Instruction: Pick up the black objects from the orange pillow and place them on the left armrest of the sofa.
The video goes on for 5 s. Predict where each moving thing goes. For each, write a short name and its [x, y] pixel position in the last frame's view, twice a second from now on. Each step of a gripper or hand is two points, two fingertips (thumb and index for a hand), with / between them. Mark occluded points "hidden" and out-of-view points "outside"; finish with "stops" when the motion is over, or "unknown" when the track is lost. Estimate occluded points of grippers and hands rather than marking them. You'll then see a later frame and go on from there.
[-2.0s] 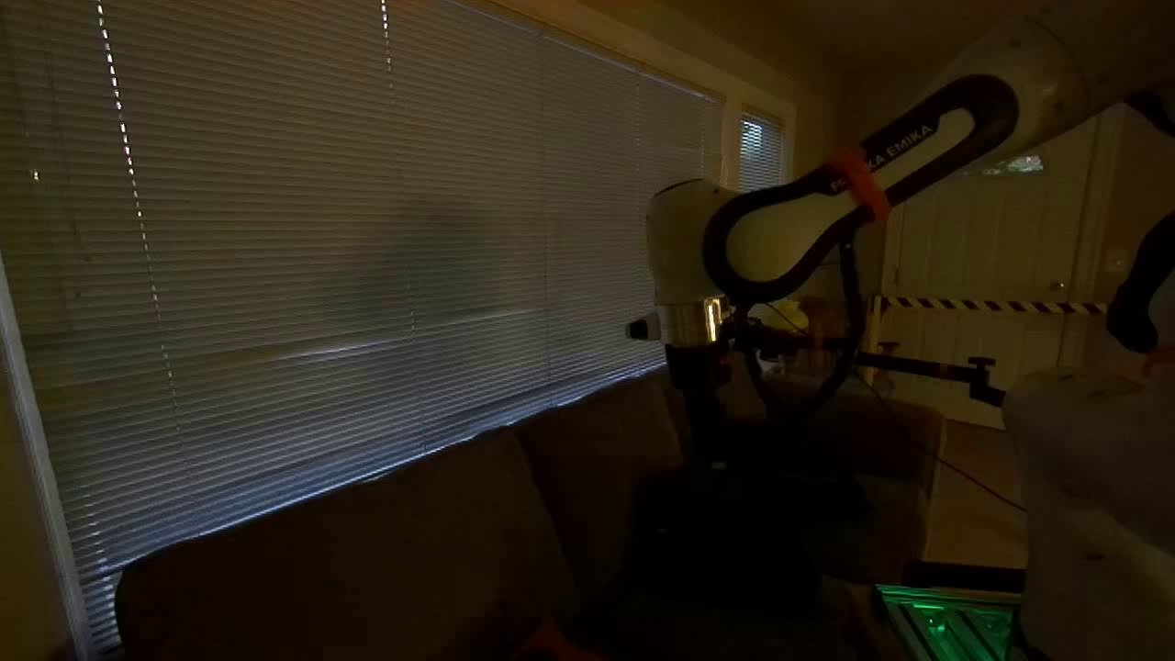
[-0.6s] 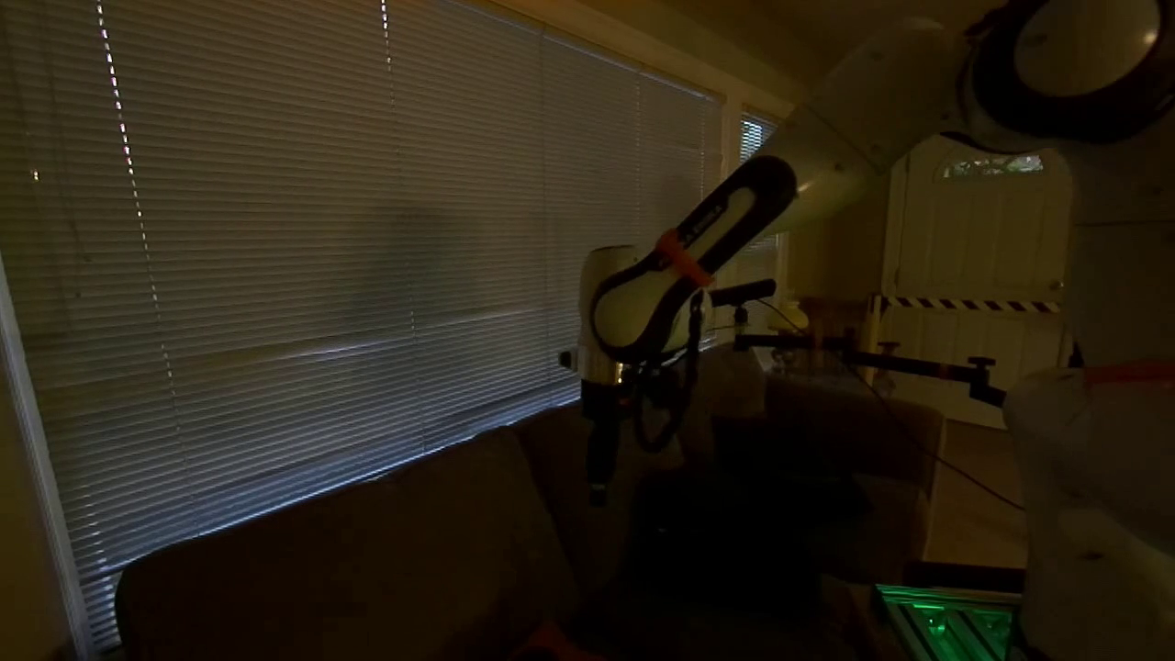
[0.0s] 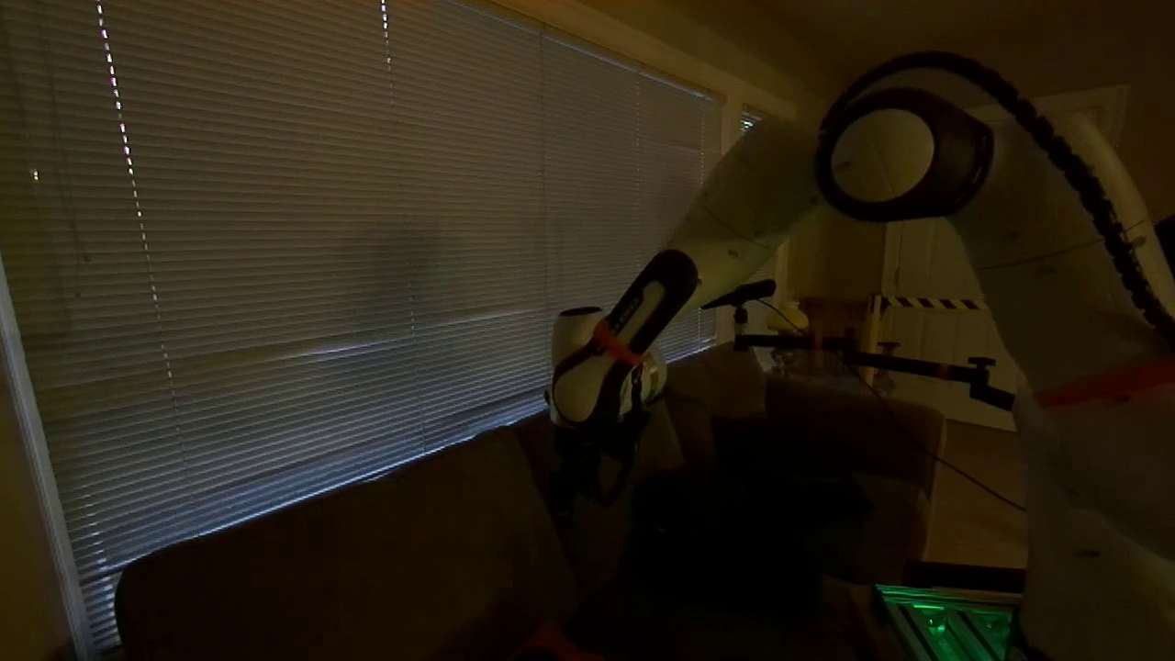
gripper: [586, 494]/[567, 524] [581, 491]/[560, 521] [563, 531]/[538, 561] [553, 599]/[525, 634] [561, 628]/outside [543, 652]/outside [535, 659]/outside [511, 629]/[508, 633] [409, 624]/[406, 629] outside outside

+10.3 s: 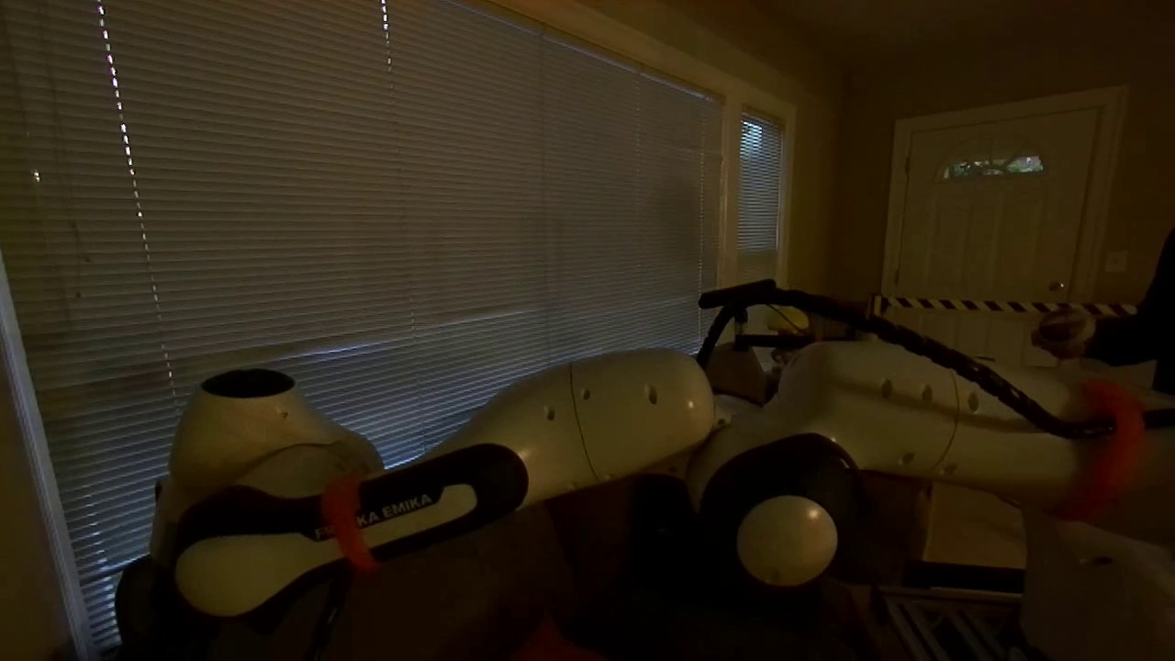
human hand: [1054, 321]/[1034, 336] [1101, 331]/[1081, 345] [1098, 353]/[1078, 364] outside outside outside outside outside [1072, 321]/[1050, 330] [1071, 349]/[1048, 359] [1079, 358]/[1059, 367]
gripper: [208, 634]/outside [210, 634]/outside [246, 625]/outside [367, 574]/[344, 621] [405, 584]/[387, 630] [457, 598]/[444, 643] [513, 626]/outside [498, 659]/outside outside outside outside

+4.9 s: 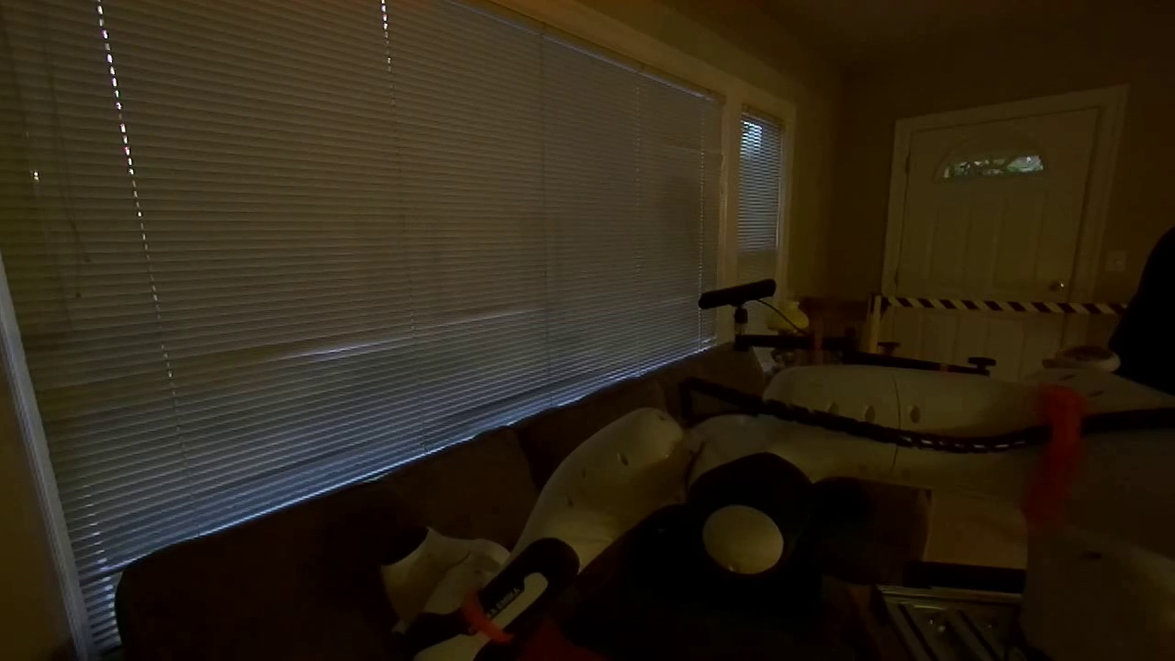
human hand: [1079, 358]/[1059, 367] outside outside outside outside outside outside [1125, 272]/[1103, 286] [1121, 304]/[1098, 317] [1124, 343]/[1102, 353] outside

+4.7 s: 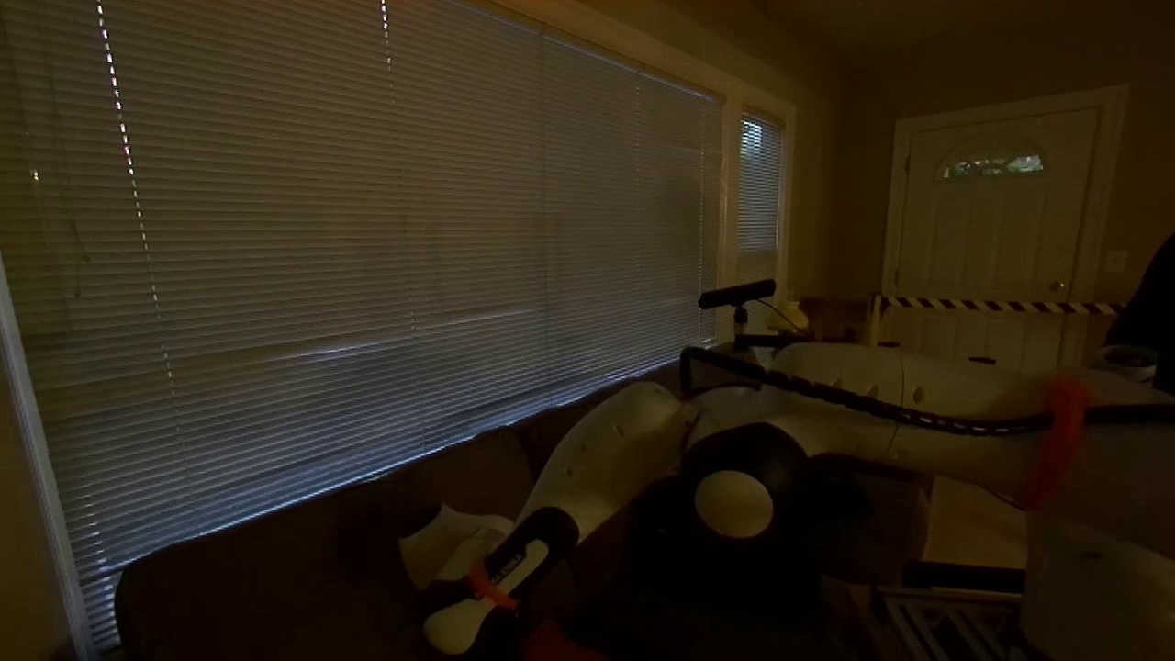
black remote control: hidden hidden hidden hidden hidden hidden hidden hidden hidden [464, 639] [452, 612]
human hand: [1127, 360]/[1105, 369] outside outside outside outside outside outside outside [1144, 193]/[1120, 209] [1109, 167]/[1084, 182] [1064, 262]/[1043, 274]
gripper: outside outside outside outside outside outside outside outside outside [521, 597]/[522, 625] [507, 558]/[504, 589]

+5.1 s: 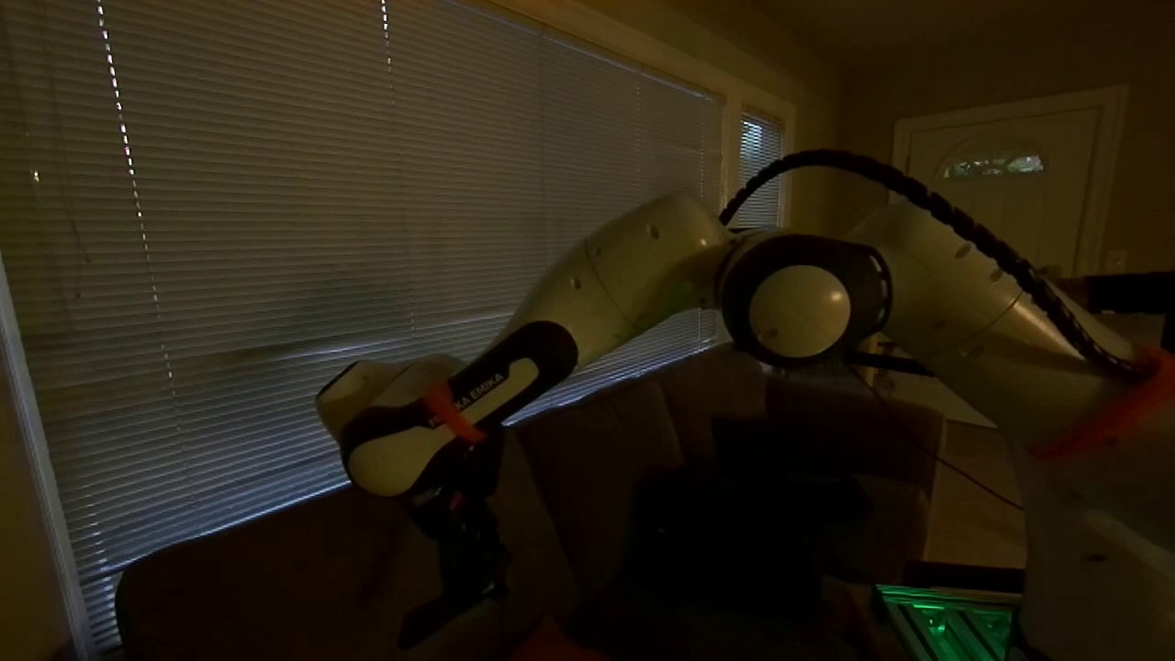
black remote control: [450, 608] [426, 613] [368, 625] [364, 630] hidden hidden hidden hidden hidden hidden hidden
human hand: [1057, 279]/[1037, 290] [1054, 279]/[1034, 292] [1064, 259]/[1046, 272] [1060, 258]/[1038, 271] [1047, 245]/[1026, 259] [1062, 247]/[1036, 260] [1077, 245]/[1049, 260] [1082, 263]/[1053, 279] [1088, 275]/[1061, 289] [1094, 282]/[1068, 297] [1105, 290]/[1078, 303]
gripper: [508, 559]/[505, 589] [494, 561]/[492, 591] [409, 576]/[416, 608] [397, 567]/[419, 591] [376, 559]/[402, 579] [368, 565]/[398, 585] [302, 571]/[344, 589] [226, 597]/[277, 611] [223, 624]/[275, 634] [210, 649]/[265, 655] outside

